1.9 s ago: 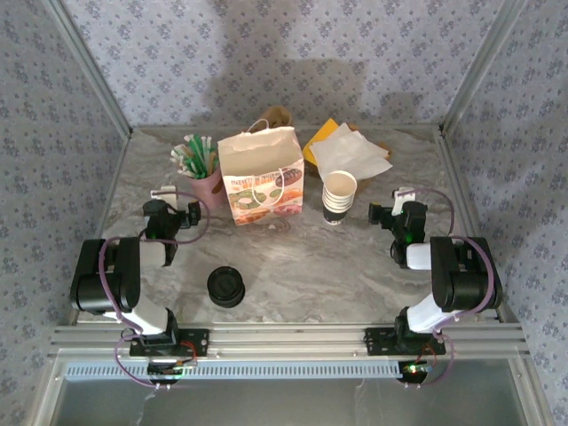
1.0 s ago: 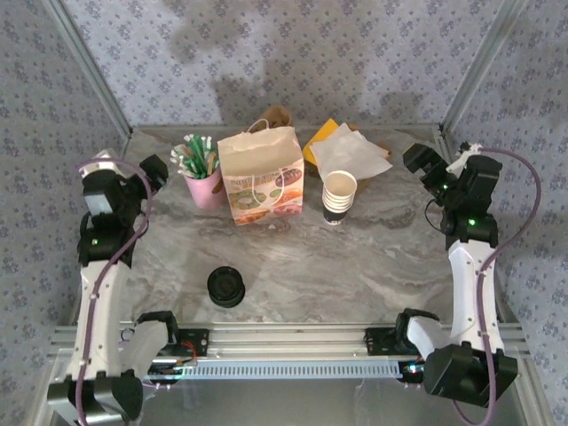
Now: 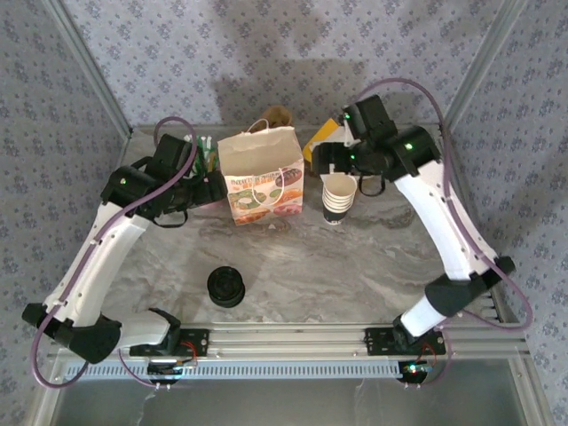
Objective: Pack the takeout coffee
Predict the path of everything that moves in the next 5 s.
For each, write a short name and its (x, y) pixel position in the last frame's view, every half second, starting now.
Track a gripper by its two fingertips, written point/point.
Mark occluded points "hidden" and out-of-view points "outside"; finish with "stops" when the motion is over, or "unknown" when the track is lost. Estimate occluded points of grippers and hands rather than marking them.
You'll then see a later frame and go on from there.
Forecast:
printed paper takeout bag: (262, 176) (262, 176) (258, 177) (256, 180) (263, 183) (264, 161) (345, 143) (427, 152) (430, 185) (433, 193) (433, 193)
robot's left gripper: (182, 198)/(216, 188) (198, 190)/(229, 177) (191, 190)/(221, 175) (186, 193)/(216, 177) (182, 187)/(213, 170) (161, 158)/(194, 140) (169, 147)/(201, 133) (240, 155)/(274, 154) (242, 168)/(276, 168) (241, 168)/(275, 168) (207, 175)/(244, 171)
robot's right gripper: (320, 162)/(355, 162) (294, 149)/(322, 149) (289, 153)/(304, 153) (293, 157)/(294, 157) (300, 153)/(301, 153) (295, 143)/(295, 143) (409, 107)/(409, 108) (490, 160)/(490, 160) (479, 191)/(479, 191) (482, 186)/(489, 208) (411, 134)/(434, 145)

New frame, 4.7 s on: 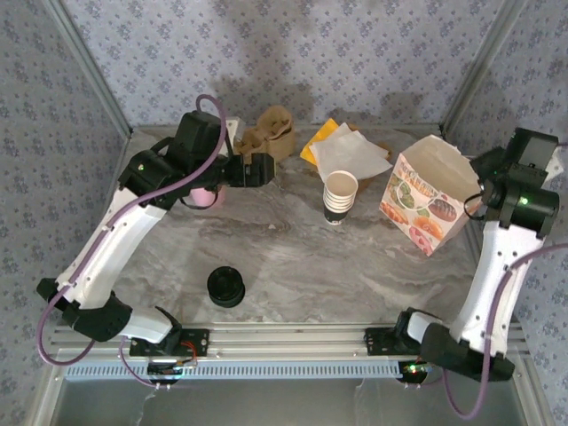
black and white paper cup: (339, 191) (339, 191) (339, 191) (338, 190) (339, 187) (341, 178) (318, 192) (283, 221) (280, 239) (282, 256) (282, 255)
robot's left gripper: (232, 168)/(268, 167) (188, 191)/(225, 183) (204, 209)/(235, 202) (211, 206)/(240, 200) (211, 206)/(240, 199) (206, 199)/(237, 192) (187, 181)/(220, 173) (151, 223)/(189, 214) (164, 250)/(200, 242) (175, 266)/(205, 261) (184, 275)/(205, 273)
robot's right gripper: (490, 164)/(504, 188) (346, 158)/(368, 160) (351, 183)/(367, 184) (349, 185)/(357, 186) (354, 184)/(354, 184) (358, 174)/(358, 174) (345, 143)/(345, 143) (295, 207)/(295, 207) (290, 233)/(290, 232) (294, 243)/(297, 242) (289, 230)/(302, 226)

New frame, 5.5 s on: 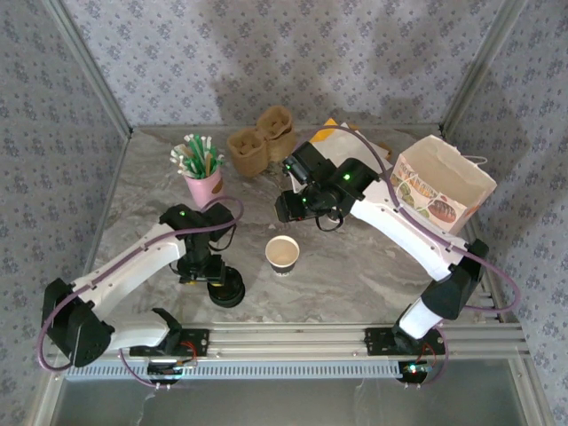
black plastic cup lid: (225, 284) (225, 284) (225, 284) (226, 282) (229, 269) (233, 250) (251, 218) (266, 195) (270, 184) (270, 176) (268, 173)
robot's left gripper: (195, 282)/(213, 282) (205, 278)/(217, 279) (204, 280)/(215, 280) (207, 280)/(212, 280) (210, 273)/(214, 273) (214, 257)/(217, 257) (241, 226)/(243, 224) (257, 210)/(259, 207) (262, 199)/(263, 196) (263, 193)/(264, 190) (262, 192)/(263, 189)
robot's right gripper: (283, 213)/(298, 210) (284, 211)/(299, 209) (284, 208)/(300, 205) (286, 207)/(302, 205) (286, 207)/(302, 205) (291, 198)/(307, 197) (302, 214)/(316, 195) (295, 233)/(307, 193) (282, 210)/(290, 171) (269, 203)/(273, 161) (263, 198)/(266, 156)

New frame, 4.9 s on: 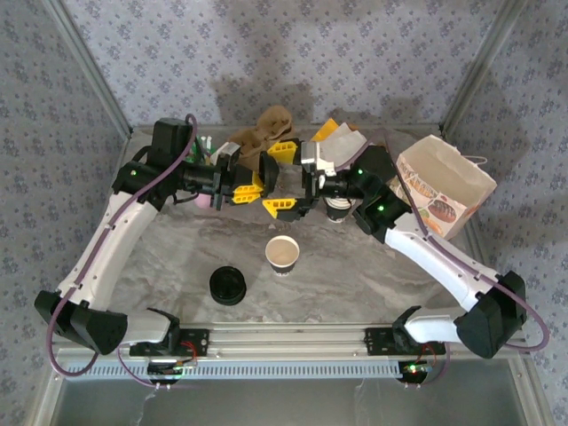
black plastic cup lid: (268, 174) (269, 170) (269, 167) (269, 166) (270, 165) (278, 163) (287, 188) (292, 208) (289, 230) (285, 239) (282, 246)
robot's left gripper: (262, 192)/(263, 189) (262, 190)/(263, 187) (263, 186)/(264, 184) (263, 185)/(264, 182) (264, 185)/(265, 182) (261, 186)/(264, 177) (236, 175)/(238, 166) (207, 192)/(212, 186) (183, 209)/(190, 203) (176, 215)/(185, 210) (175, 217)/(185, 213)
robot's right gripper: (264, 199)/(267, 157) (263, 189)/(265, 147) (265, 190)/(260, 148) (263, 191)/(257, 149) (263, 188)/(258, 151) (267, 183)/(265, 151) (276, 205)/(283, 177) (284, 222)/(297, 200) (281, 242)/(297, 222) (269, 254)/(286, 233) (271, 259)/(289, 237)

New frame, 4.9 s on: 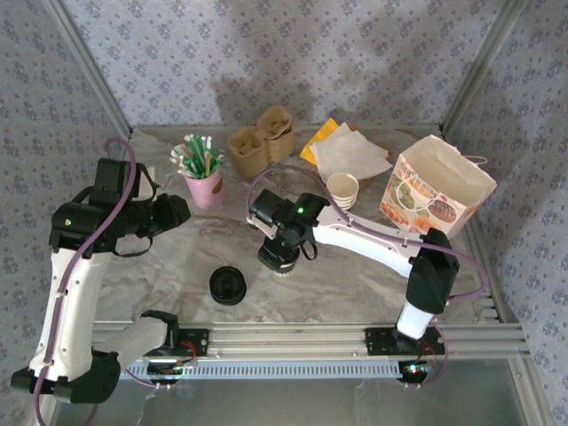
robot's left gripper: (175, 217)/(185, 213) (176, 217)/(185, 213) (176, 218)/(186, 213) (176, 218)/(186, 214) (176, 218)/(186, 214) (173, 213)/(184, 208) (165, 208)/(191, 197) (175, 223)/(205, 213) (168, 237)/(201, 222) (169, 236)/(202, 222) (171, 232)/(204, 217)
robot's right gripper: (271, 258)/(289, 237) (272, 262)/(291, 239) (272, 262)/(291, 238) (271, 260)/(290, 236) (271, 260)/(292, 234) (269, 252)/(291, 225) (298, 196)/(331, 183) (287, 237)/(310, 217) (274, 255)/(286, 228) (276, 259)/(286, 234) (280, 258)/(288, 236)

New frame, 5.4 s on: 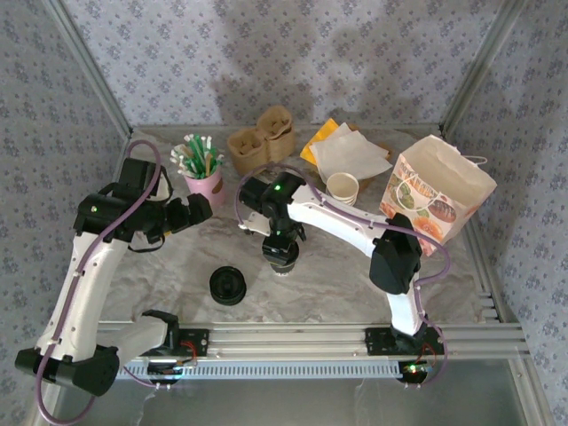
robot's left gripper: (172, 228)/(204, 213) (172, 228)/(204, 213) (172, 227)/(204, 212) (173, 226)/(205, 211) (172, 225)/(204, 210) (170, 225)/(202, 209) (170, 224)/(202, 208) (170, 221)/(203, 206) (170, 220)/(202, 205) (179, 228)/(213, 221) (179, 232)/(215, 234)
robot's right gripper: (280, 258)/(288, 238) (280, 258)/(288, 239) (279, 259)/(288, 240) (279, 259)/(289, 240) (279, 259)/(289, 241) (278, 258)/(290, 240) (277, 258)/(291, 235) (273, 249)/(289, 226) (274, 241)/(300, 227) (270, 248)/(299, 237) (270, 249)/(299, 239)

